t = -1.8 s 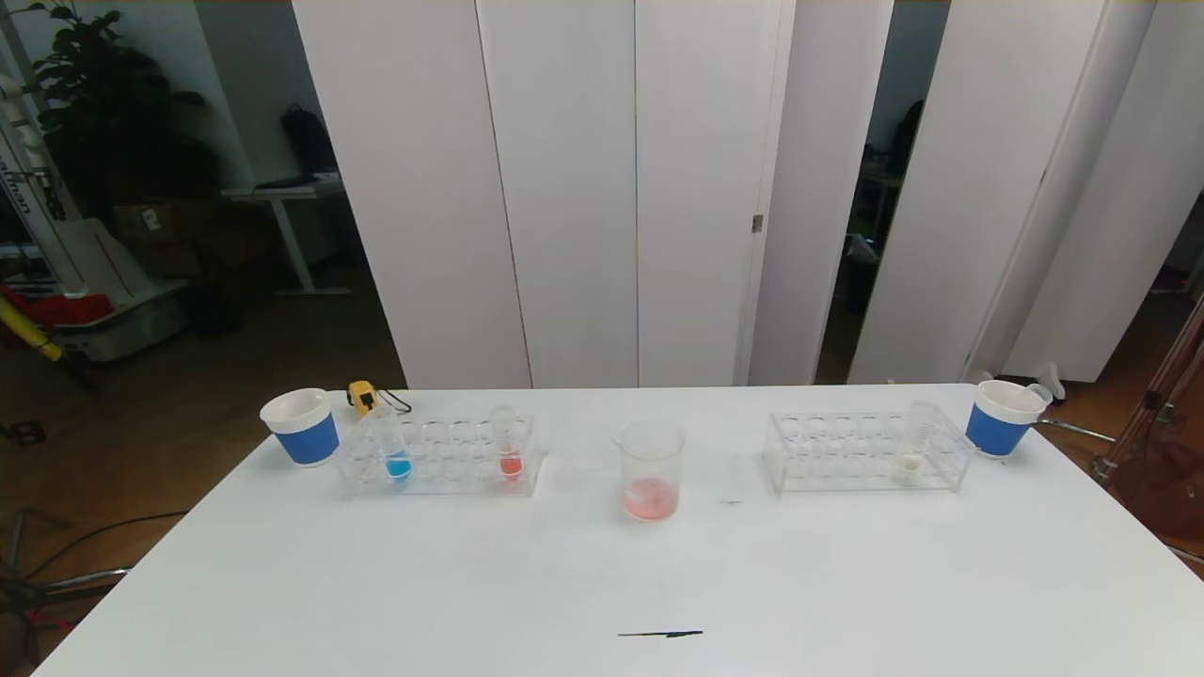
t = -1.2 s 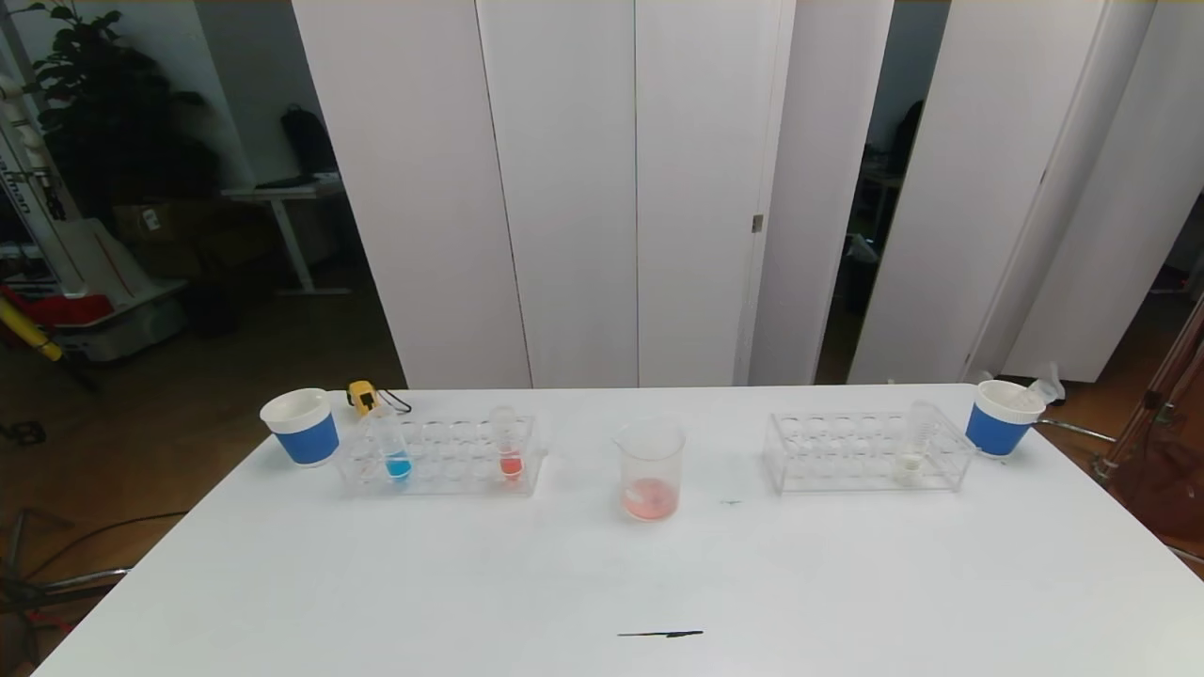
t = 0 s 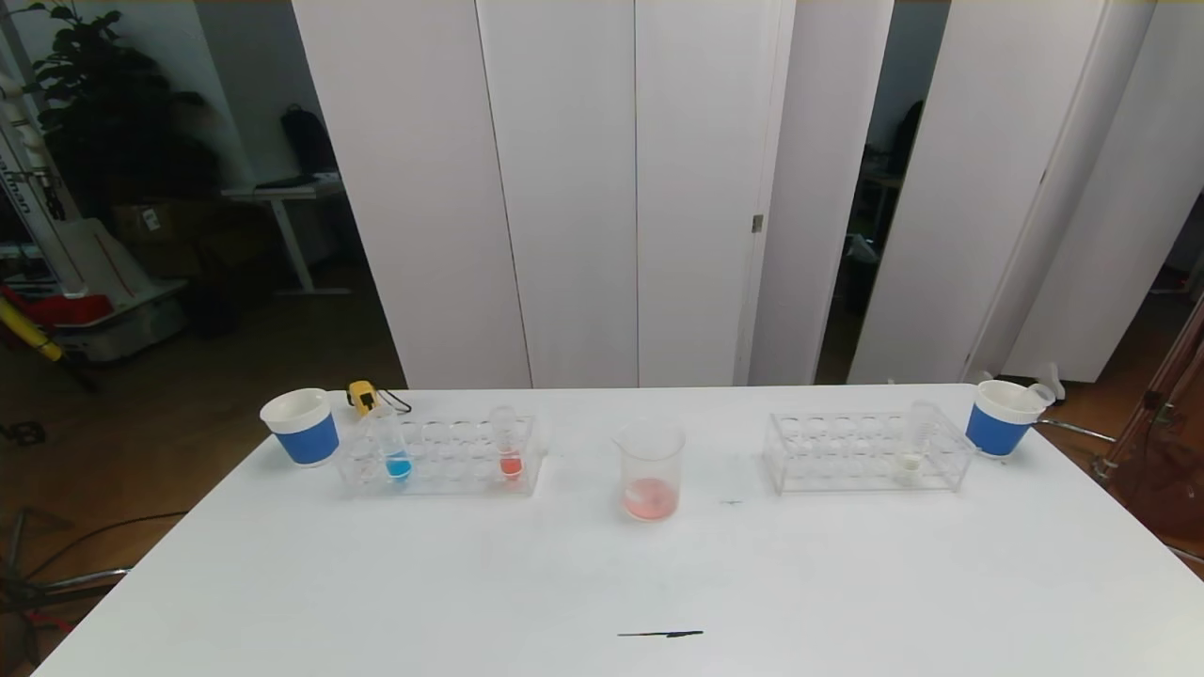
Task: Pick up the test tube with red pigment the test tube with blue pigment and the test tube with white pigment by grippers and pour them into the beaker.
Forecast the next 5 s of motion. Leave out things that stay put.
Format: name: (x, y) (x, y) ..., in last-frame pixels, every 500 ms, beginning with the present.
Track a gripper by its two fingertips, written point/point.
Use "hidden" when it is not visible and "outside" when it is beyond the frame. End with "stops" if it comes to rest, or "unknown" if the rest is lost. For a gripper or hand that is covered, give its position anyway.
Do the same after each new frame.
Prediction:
robot's left gripper: outside outside outside outside/(87, 290) (119, 375)/(260, 366) (217, 430)/(332, 426) (274, 444)/(374, 441) (306, 443)/(396, 434) (328, 439)/(411, 428) (342, 435)/(420, 424) (346, 434)/(421, 421)

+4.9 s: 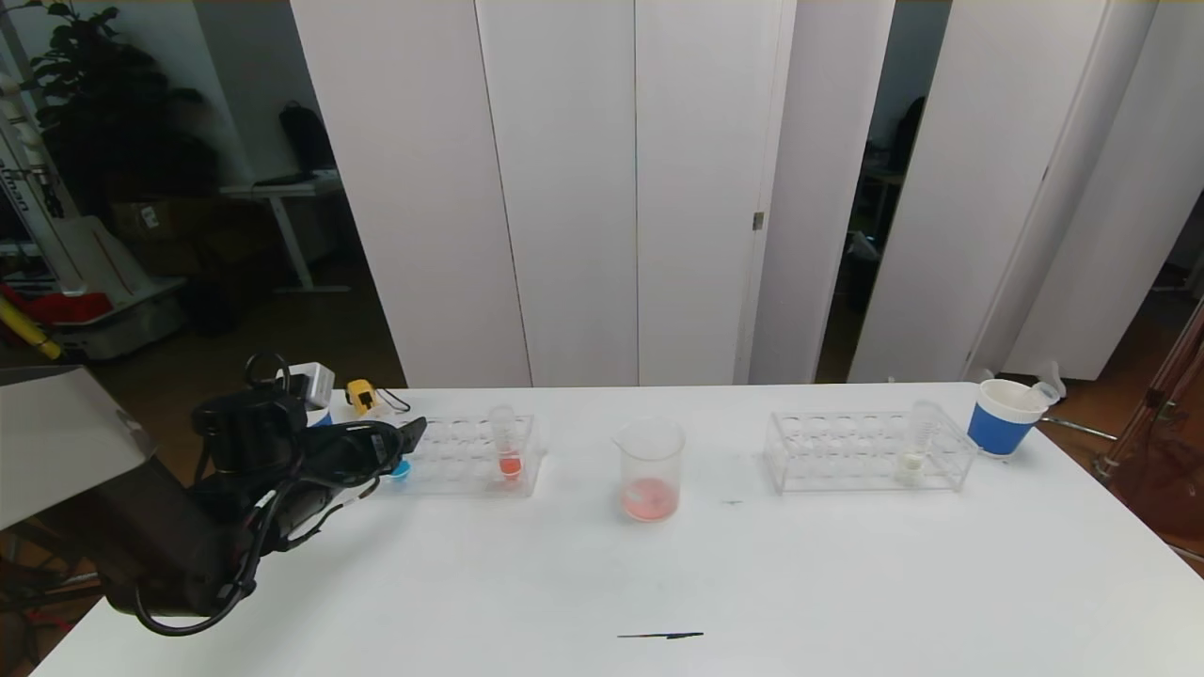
test tube with blue pigment: (391, 446) (391, 445) (391, 444) (391, 442) (387, 430) (383, 418) (378, 400) (368, 366) (373, 336) (436, 318) (503, 325)
robot's left gripper: (345, 434)/(421, 421) (353, 434)/(418, 423) (378, 431)/(400, 427) (382, 427)/(404, 423) (384, 428)/(406, 425) (379, 418)/(402, 414) (368, 388)/(391, 385) (355, 353)/(379, 351) (364, 319)/(388, 318) (428, 296)/(450, 298) (503, 303)/(522, 311)

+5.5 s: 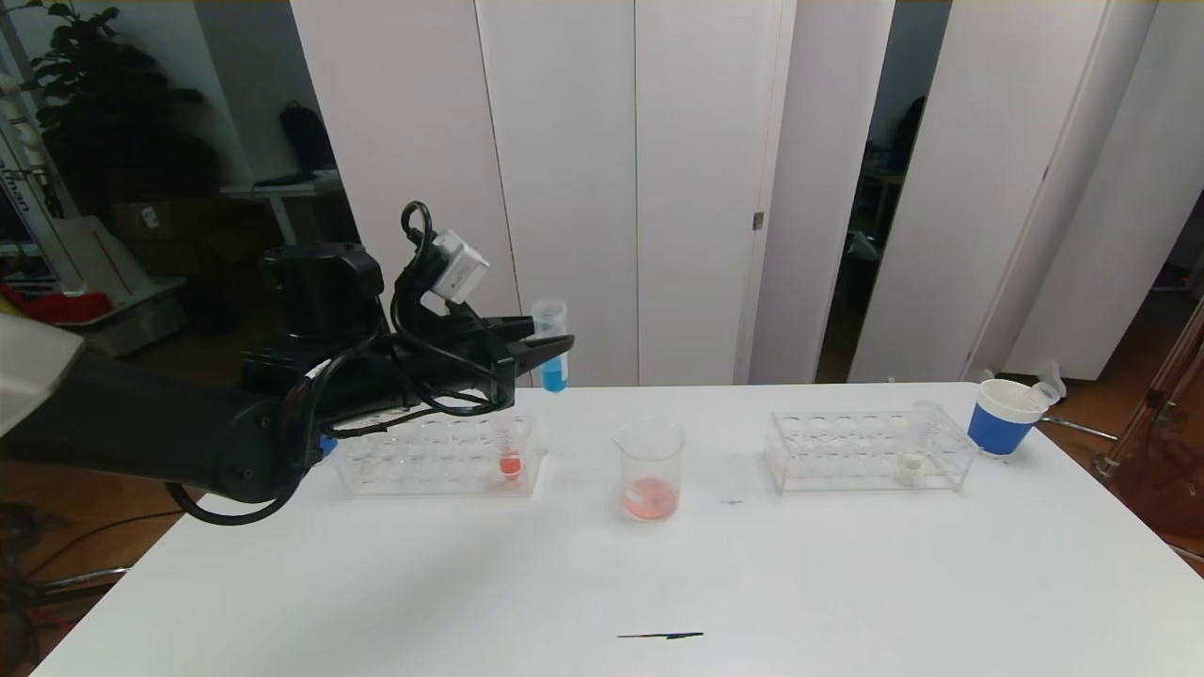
test tube with blue pigment: (551, 344) (603, 349) (627, 345) (625, 347) (609, 355) stops
robot's left gripper: (553, 323)/(569, 337) (607, 330)/(621, 349) (642, 330)/(653, 353) (631, 323)/(642, 346) (622, 337)/(631, 361) stops

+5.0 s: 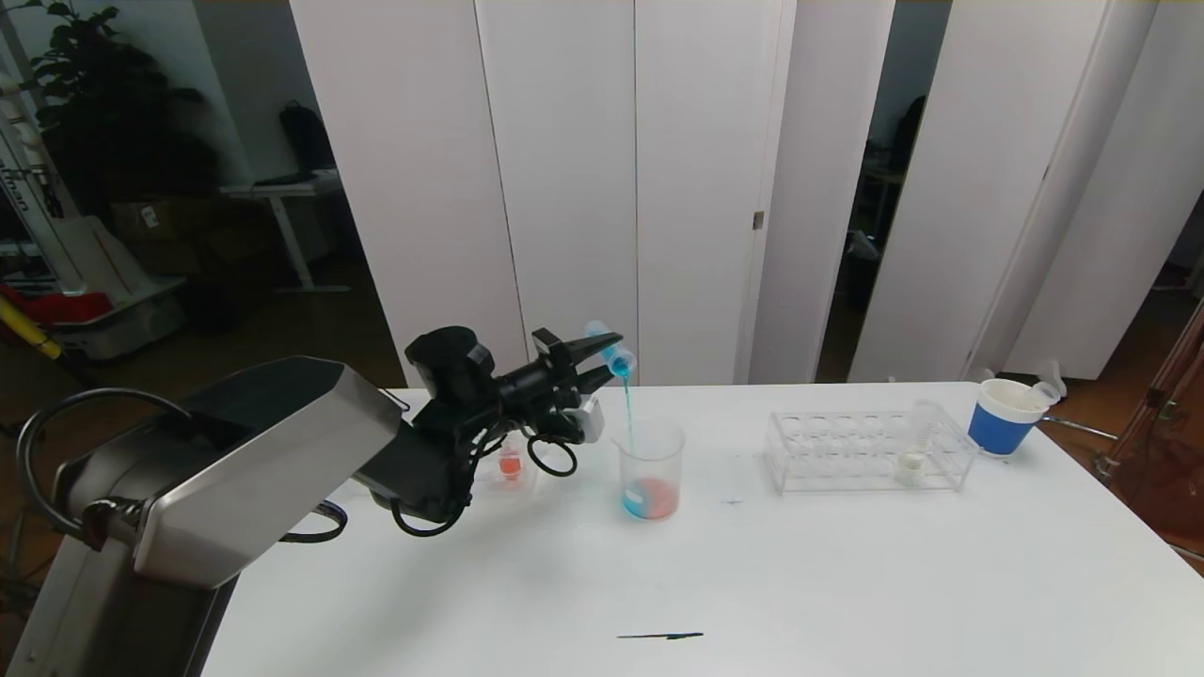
test tube with blue pigment: (611, 350) (610, 347) (609, 343) (608, 340) (607, 341) (603, 343) (598, 342) (579, 318) (552, 310) (487, 298) (422, 285)
robot's left gripper: (619, 336)/(624, 356) (619, 331)/(623, 351) (617, 329)/(622, 349) (617, 329)/(621, 349) (616, 329)/(621, 349) (611, 328)/(618, 349) (605, 322)/(615, 345) (587, 302)/(601, 323) (556, 290)/(573, 302) (508, 275)/(529, 279) (423, 263)/(449, 267)

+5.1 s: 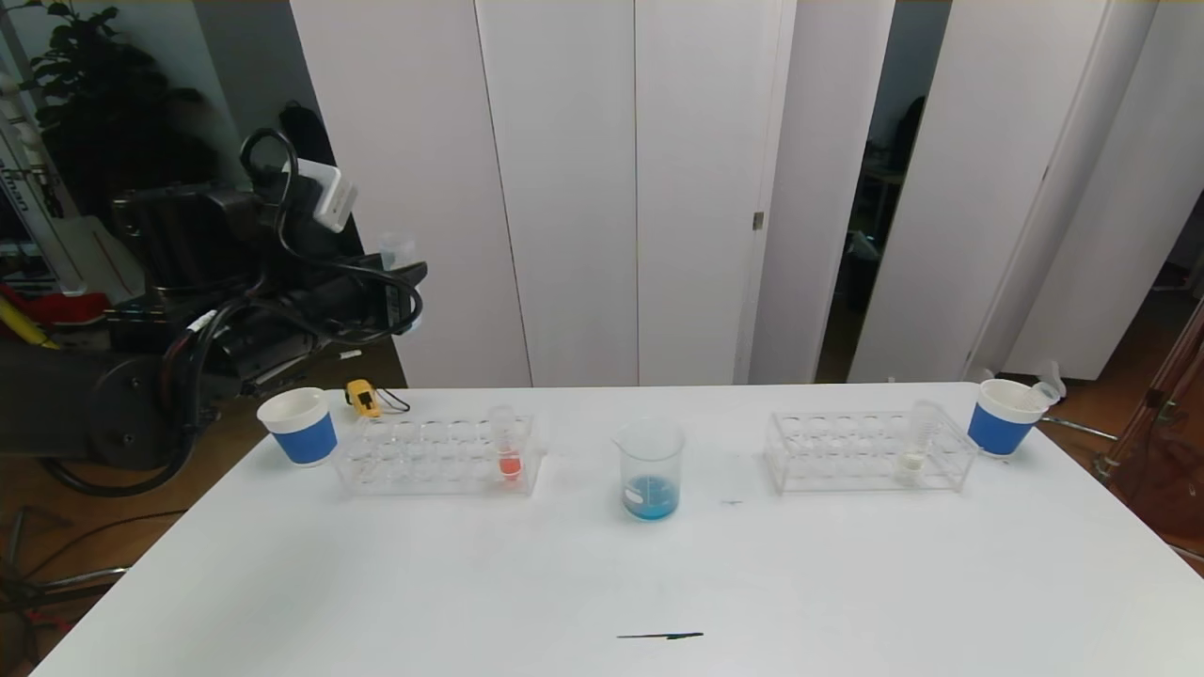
test tube with blue pigment: (404, 282) (306, 259) (257, 276) (254, 315) (270, 357) (286, 389) (294, 401) (309, 408) (311, 415) stops
robot's left gripper: (393, 260)/(420, 267) (278, 239)/(311, 244) (234, 250)/(268, 252) (229, 290)/(260, 291) (252, 343)/(280, 341) (272, 378)/(298, 375) (279, 386)/(304, 383) (252, 390)/(334, 382) (251, 387)/(335, 380) (257, 387)/(341, 382) (214, 364)/(311, 360)

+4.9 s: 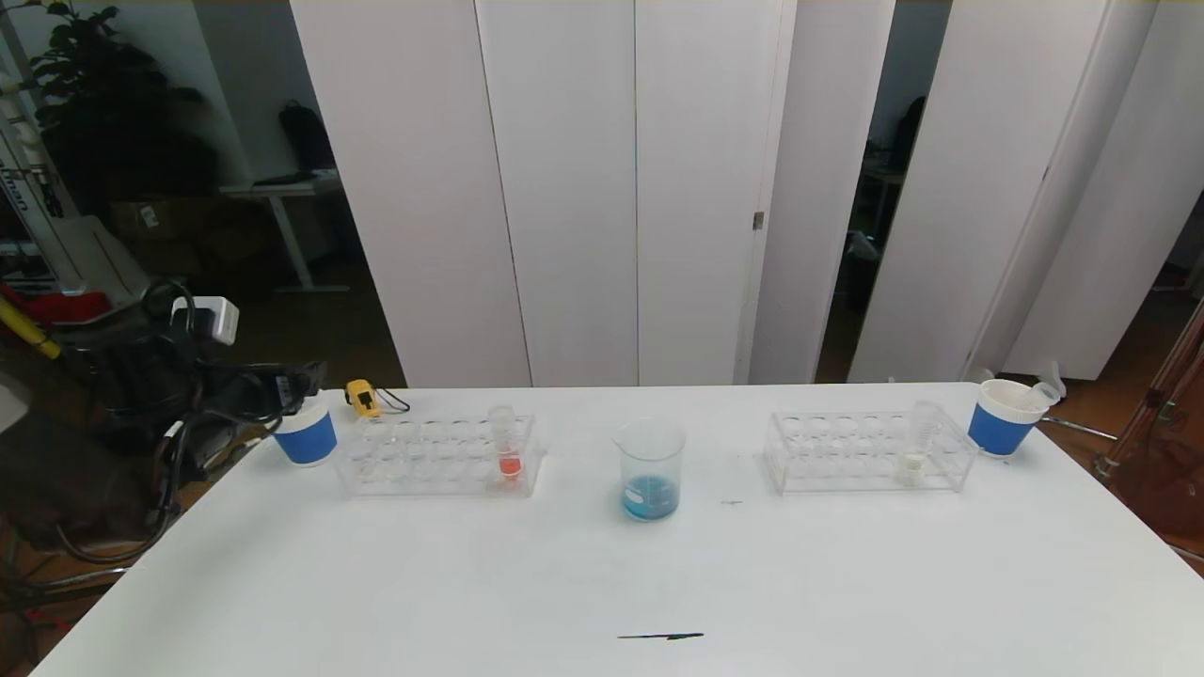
robot's left gripper: (230, 367)/(322, 363) (167, 367)/(280, 367) (61, 394)/(207, 399) outside/(96, 503) outside outside outside stops

